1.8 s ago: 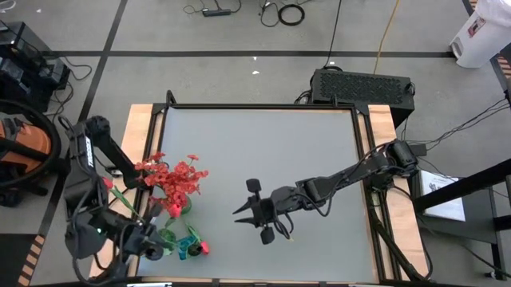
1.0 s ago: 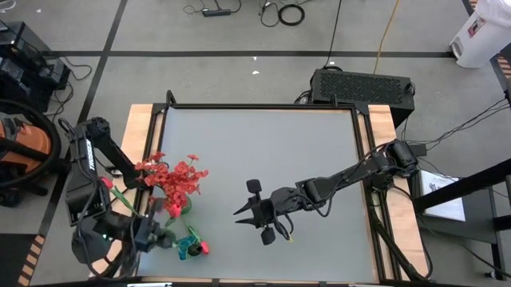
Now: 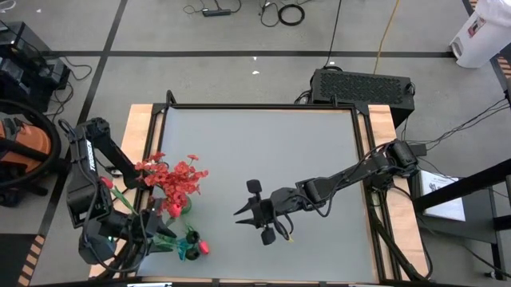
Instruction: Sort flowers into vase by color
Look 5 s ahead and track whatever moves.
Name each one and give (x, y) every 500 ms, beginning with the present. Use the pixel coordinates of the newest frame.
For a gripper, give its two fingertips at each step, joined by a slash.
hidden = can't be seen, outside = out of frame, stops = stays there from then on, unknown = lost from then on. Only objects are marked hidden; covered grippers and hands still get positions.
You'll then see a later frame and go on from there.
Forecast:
robot's left gripper: (176, 237)/(172, 250) (177, 220)/(173, 233) (168, 165)/(167, 179) (161, 152)/(160, 164) (153, 127)/(151, 138) (148, 115)/(144, 125) (149, 118)/(145, 128) (155, 127)/(151, 137) (160, 145)/(156, 155) (160, 146)/(157, 156) (159, 154)/(155, 163)

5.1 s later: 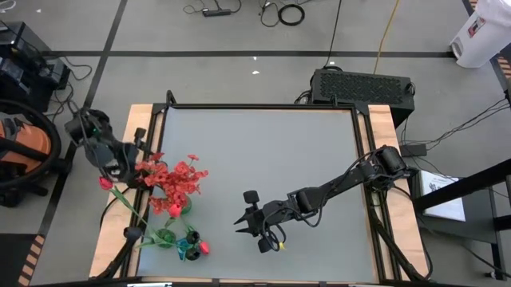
robot's left gripper: (159, 157)/(155, 166) (156, 169)/(152, 178) (155, 171)/(150, 180) (148, 153)/(144, 163) (145, 151)/(140, 161) stops
robot's right gripper: (236, 230)/(234, 224) (236, 230)/(234, 224) (236, 230)/(234, 224) (236, 230)/(234, 224) (236, 230)/(234, 225) (236, 230)/(234, 224) (234, 230)/(233, 224) (224, 227)/(224, 221) (214, 244)/(214, 234) (220, 255)/(220, 241) (215, 258)/(215, 245)

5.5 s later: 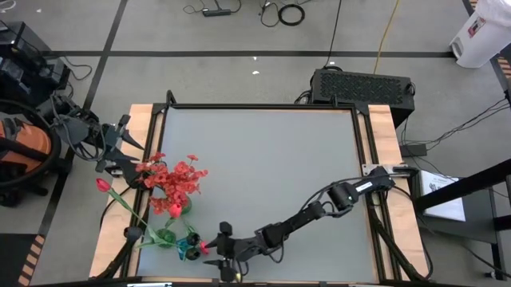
pink tulip with green stem: (196, 238) (196, 238) (196, 238) (196, 238) (196, 238) (196, 238) (196, 238) (196, 237) (196, 236) (204, 232) (225, 216)
robot's right gripper: (203, 262)/(203, 248) (206, 255)/(209, 242) (205, 251)/(208, 239) (202, 255)/(205, 243) (204, 256)/(206, 244) (205, 254)/(207, 243) (205, 254)/(207, 244) (206, 248)/(207, 246) (208, 246)/(208, 246) (215, 237)/(215, 237) (241, 221)/(241, 221)

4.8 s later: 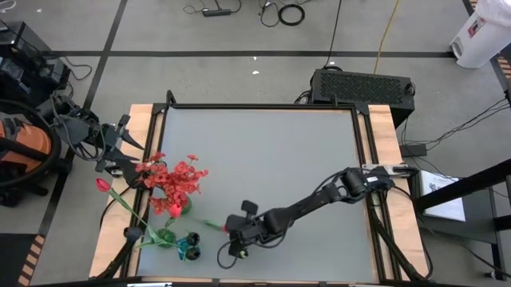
pink tulip with green stem: (213, 226) (244, 201) (275, 177) (283, 172) (274, 165) (268, 161) (267, 160) (264, 157) (259, 156) (253, 155) (248, 154)
robot's left gripper: (145, 151)/(140, 161) (145, 151)/(140, 161) (145, 151)/(140, 161) (145, 151)/(140, 161) (145, 151)/(140, 161) (145, 151)/(140, 161) (146, 150)/(141, 160) (147, 148)/(142, 159) (145, 114)/(146, 127) (175, 139)/(177, 151) (210, 144)/(214, 155)
robot's right gripper: (229, 229)/(229, 229) (265, 205)/(265, 204) (284, 191)/(284, 191) (297, 174)/(297, 174) (292, 160)/(292, 160) (287, 159)/(287, 159) (287, 160)/(287, 160) (284, 159)/(284, 159) (280, 154)/(280, 154) (275, 151)/(275, 151) (272, 154)/(272, 154)

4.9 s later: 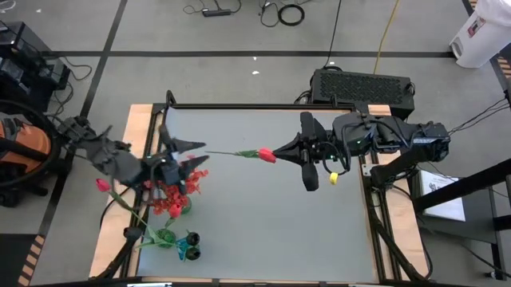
pink tulip with green stem: (248, 154) (249, 154) (250, 156) (250, 157) (250, 159) (248, 158) (232, 145) (216, 132) (187, 117) (154, 121) (143, 159)
robot's left gripper: (203, 144)/(206, 155) (231, 145)/(234, 156) (238, 148)/(241, 160) (241, 150)/(244, 162) (243, 152)/(245, 165) (244, 159)/(244, 160) (240, 152)/(241, 153) (236, 140)/(236, 141) (186, 119)/(187, 120) (155, 119)/(155, 120) (143, 154)/(143, 155)
robot's right gripper: (272, 154)/(272, 154) (272, 154)/(272, 154) (272, 154)/(272, 154) (272, 157)/(272, 157) (272, 160)/(272, 160) (272, 161)/(272, 160) (280, 163)/(279, 153) (301, 152)/(302, 142) (298, 166)/(300, 156) stops

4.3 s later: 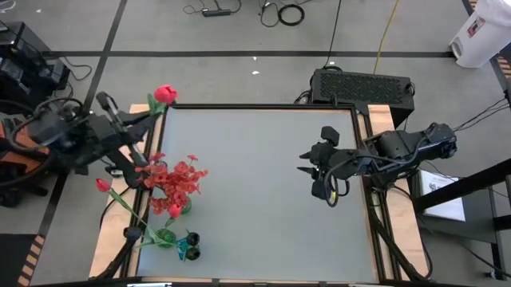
pink tulip with green stem: (158, 105) (148, 144) (137, 183) (141, 216) (156, 219) (158, 191) (159, 185) (160, 212) (147, 225) (145, 222) (150, 227)
robot's left gripper: (161, 112)/(162, 113) (147, 137)/(148, 138) (136, 184)/(136, 184) (141, 223)/(141, 224) (160, 219)/(160, 220) (156, 191)/(156, 192) (157, 183)/(157, 184) (158, 215)/(158, 216) (148, 230)/(148, 230) (142, 220)/(142, 221) (152, 221)/(151, 222)

